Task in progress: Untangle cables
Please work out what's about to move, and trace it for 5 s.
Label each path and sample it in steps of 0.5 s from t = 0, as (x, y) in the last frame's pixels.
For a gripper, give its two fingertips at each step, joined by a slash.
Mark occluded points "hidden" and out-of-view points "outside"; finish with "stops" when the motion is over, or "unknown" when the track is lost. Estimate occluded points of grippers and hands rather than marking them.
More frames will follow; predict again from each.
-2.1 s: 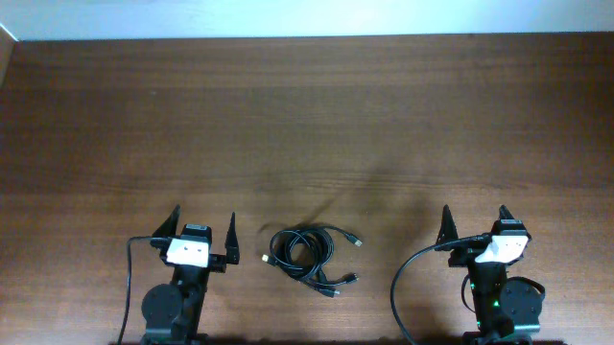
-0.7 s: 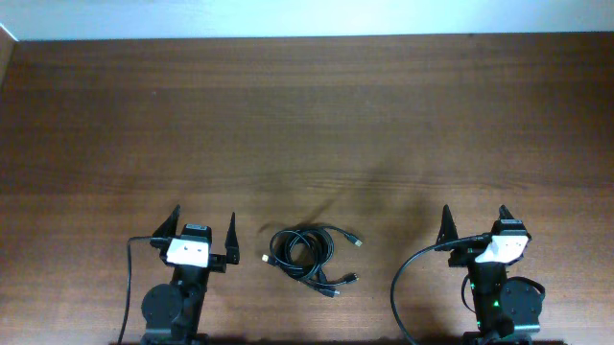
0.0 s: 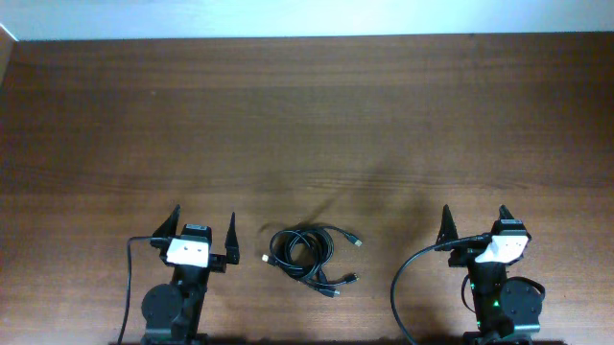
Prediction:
robot's left gripper: (181, 207)/(232, 214) (181, 207)/(232, 214) (182, 207)/(233, 214) (198, 211)/(247, 224) (200, 211)/(248, 223) (240, 212)/(281, 232) (260, 231)/(299, 251) (269, 231)/(307, 250) (267, 232)/(305, 251) (265, 230)/(304, 249) (268, 235)/(300, 251)

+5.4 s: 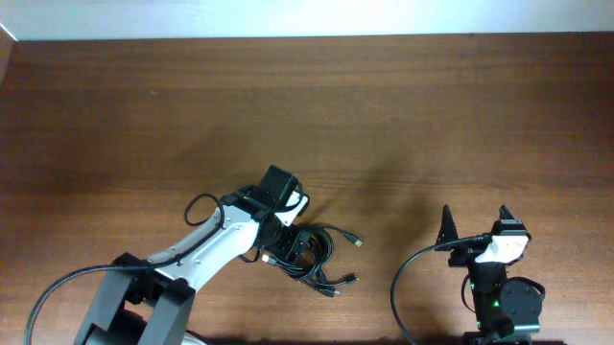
black cable bundle: (307, 256) (307, 254) (308, 252) (306, 253) (323, 231) (342, 212) (360, 209) (378, 217) (384, 223) (391, 229) (397, 236)
robot's left gripper: (268, 235)/(300, 251) (267, 234)/(301, 252) (285, 239)/(290, 242) (278, 254)/(281, 255) (300, 217)/(303, 218) (311, 203)/(313, 204) (344, 191)/(346, 192) (361, 195)/(363, 197) (378, 203)/(379, 205) (380, 203)/(381, 205) (382, 210)/(383, 212)
robot's right gripper: (447, 206)/(499, 207) (447, 206)/(499, 207) (447, 206)/(499, 207) (447, 206)/(499, 207) (447, 206)/(499, 207) (450, 217)/(505, 213) (446, 253)/(496, 245) (403, 234)/(427, 220) (401, 231)/(412, 224) (407, 228)/(407, 228) (422, 236)/(422, 236)

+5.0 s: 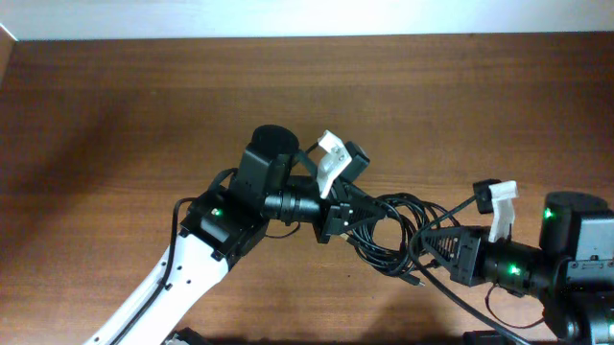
black cable bundle: (397, 236) (399, 241) (402, 243) (404, 253) (405, 244) (411, 241) (421, 251) (434, 255) (434, 260) (418, 274) (411, 261)
robot's left gripper: (382, 210)/(383, 212) (385, 221)/(386, 223) (385, 223)/(385, 225) (388, 235)/(389, 237) (386, 225)/(387, 226) (398, 215)/(399, 217) (408, 232)/(408, 234) (421, 244)/(421, 246) (418, 237)/(418, 239) (390, 253)/(389, 255) (390, 240)/(390, 242)
robot's right gripper: (422, 236)/(422, 236) (452, 238)/(452, 238) (469, 233)/(470, 233) (475, 206)/(500, 209) (449, 242)/(471, 242) (437, 251)/(458, 245) (436, 248)/(457, 242) (452, 242)/(477, 237) (476, 239)/(504, 238) (545, 234)/(585, 247) (507, 225)/(551, 234)

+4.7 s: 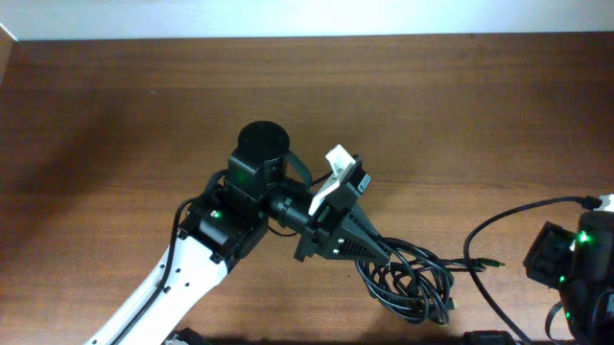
black cable bundle: (412, 279) (410, 246) (408, 209) (416, 207) (435, 201) (443, 202) (444, 205) (441, 199) (434, 199) (424, 190) (405, 190)
robot's left gripper: (388, 256)/(387, 258) (390, 223)/(391, 224) (387, 192)/(388, 193) (390, 186)/(391, 185) (411, 186)/(412, 186) (419, 194)/(420, 194) (423, 211)/(423, 211) (417, 219)/(417, 220) (406, 244)/(405, 246) (406, 213)/(406, 214) (359, 198)/(360, 199)
robot's right gripper: (546, 231)/(589, 248) (477, 228)/(518, 226) (434, 248)/(484, 229) (429, 251)/(476, 231) (441, 235)/(483, 224) (474, 221)/(505, 223) (485, 214)/(517, 219) (489, 178)/(527, 183) (463, 176)/(513, 178) (461, 189)/(517, 188) (479, 188)/(540, 194)

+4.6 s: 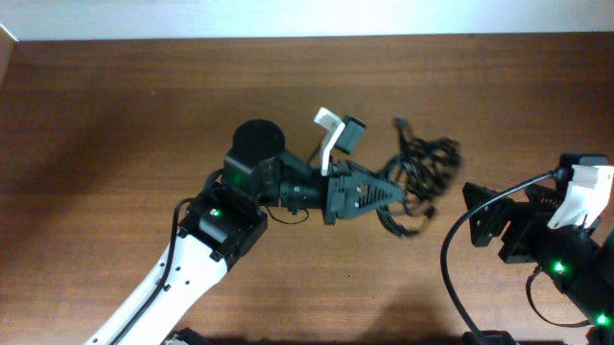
black cable bundle: (420, 177) (401, 193) (413, 211) (432, 213) (436, 223) (435, 230) (447, 219) (442, 212) (433, 211) stops
robot's left gripper: (399, 193)/(400, 194) (360, 199)/(360, 201) (379, 211)/(379, 213) (396, 217)/(396, 219) (406, 231)/(406, 233) (410, 219)/(402, 255) (409, 204)/(395, 274) (410, 209)/(394, 279) (410, 210)/(394, 280) (402, 190)/(402, 257) (425, 208)/(420, 279)
robot's right gripper: (466, 187)/(524, 187) (476, 198)/(537, 204) (445, 218)/(496, 213) (439, 233)/(491, 221) (442, 245)/(486, 218) (454, 236)/(455, 236) (480, 229)/(481, 228) (466, 225)/(467, 225) (450, 229)/(450, 229) stops

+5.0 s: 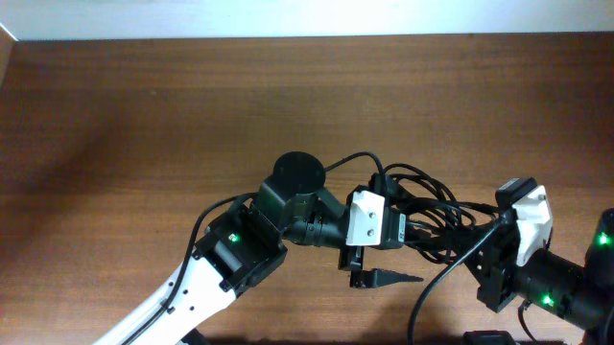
black cable bundle: (432, 213) (440, 214) (446, 208) (450, 207) (450, 209) (449, 213) (442, 209) (431, 197) (421, 185) (406, 182) (398, 194)
robot's left gripper: (425, 208)/(420, 279) (422, 209)/(419, 278) (405, 196)/(412, 270) (426, 195)/(432, 259) (443, 200)/(446, 270) (449, 205)/(451, 261) (449, 220)/(449, 220) (417, 186)/(417, 186) (391, 169)/(391, 169) (384, 174)/(384, 174) (378, 177)/(378, 177)
robot's right gripper: (446, 231)/(446, 231) (459, 228)/(459, 228) (471, 223)/(471, 223) (471, 223)/(472, 223) (471, 223)/(472, 223) (470, 228)/(471, 227) (467, 232)/(467, 231) (464, 228)/(464, 228) (459, 210)/(460, 209) (466, 179)/(466, 179) (454, 208)/(505, 202)

